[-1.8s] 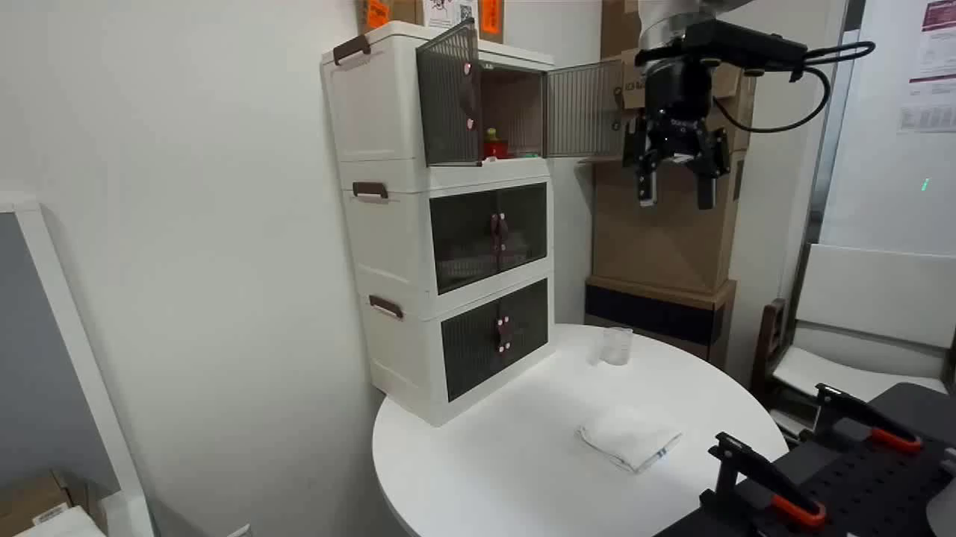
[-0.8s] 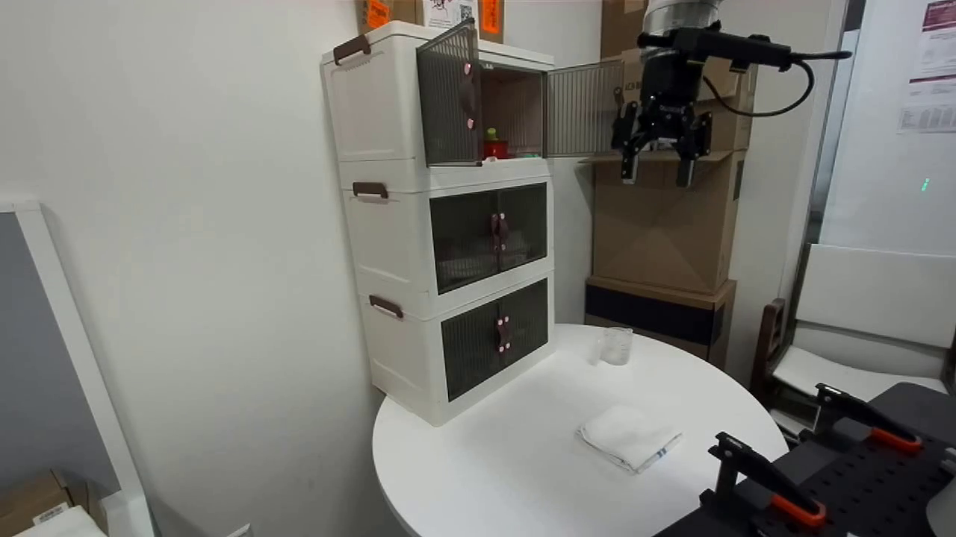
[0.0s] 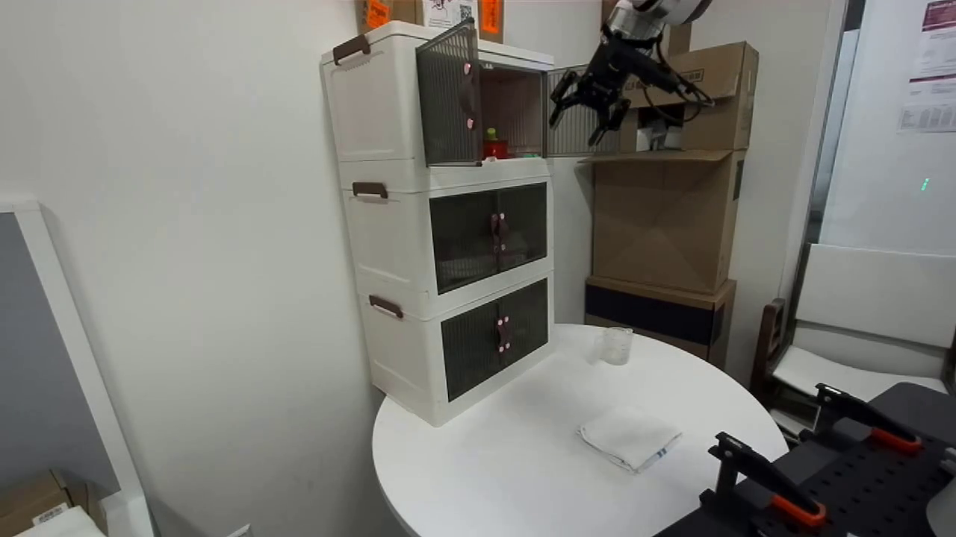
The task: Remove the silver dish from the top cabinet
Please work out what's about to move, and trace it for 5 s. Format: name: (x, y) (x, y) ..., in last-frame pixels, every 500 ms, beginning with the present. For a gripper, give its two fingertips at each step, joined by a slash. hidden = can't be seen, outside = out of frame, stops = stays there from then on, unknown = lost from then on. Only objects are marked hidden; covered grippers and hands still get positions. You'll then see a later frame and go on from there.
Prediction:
gripper: (591, 146)/(555, 131) (546, 148)/(513, 135) (525, 149)/(493, 133) (526, 171)/(494, 158) (524, 173)/(491, 165) (510, 153)/(477, 143) (491, 136)/(459, 121) (473, 145)/(443, 126) (463, 155)/(436, 138) (455, 152)/(445, 146) (454, 149)/(451, 147)

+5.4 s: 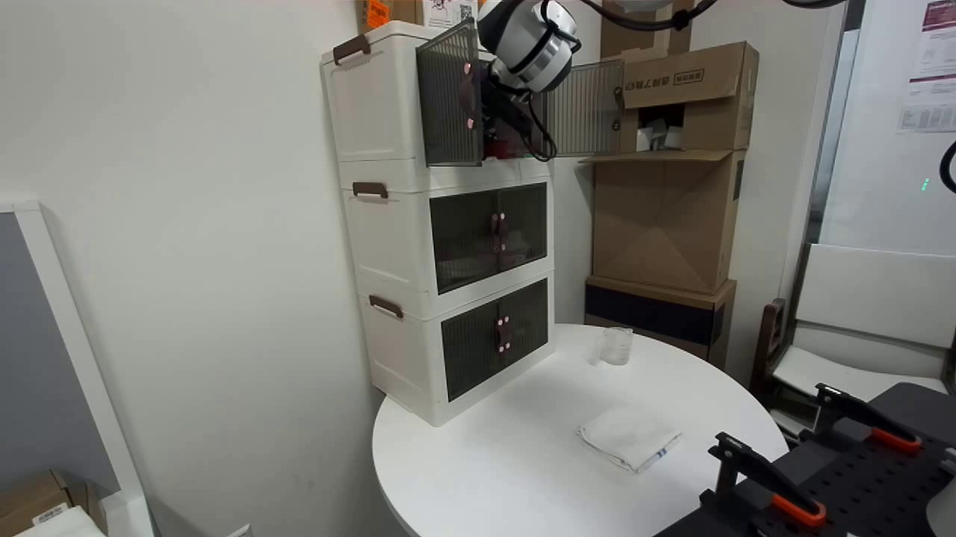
silver dish with food items: hidden hidden hidden hidden hidden (473, 129) (497, 130) (524, 149) (569, 199) (594, 239) (604, 264)
gripper: (456, 154)/(446, 147) (460, 164)/(435, 146) (452, 161)/(443, 155) (456, 158)/(452, 156) (475, 144)/(472, 142) (507, 131)/(504, 128) (532, 119)/(529, 116) (564, 146)/(561, 143) (614, 190)/(610, 188) (643, 231)/(639, 230) (647, 258)/(643, 256)

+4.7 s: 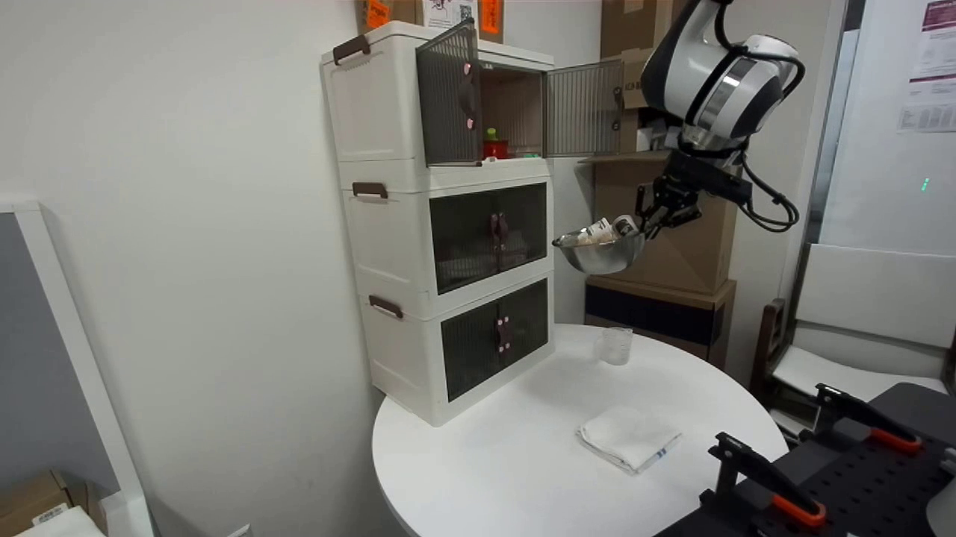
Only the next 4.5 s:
silver dish with food items: (600, 251) (606, 270) (611, 290) (620, 314) (640, 347) (659, 380) stops
gripper: (645, 239)/(641, 237) (647, 261)/(643, 259) (647, 265)/(643, 263) (669, 312)/(665, 310) (695, 353)/(691, 351) (705, 389)/(701, 387) (705, 399)/(689, 391) (740, 393)/(699, 379) (766, 349)/(718, 345) (737, 361)/(692, 372)

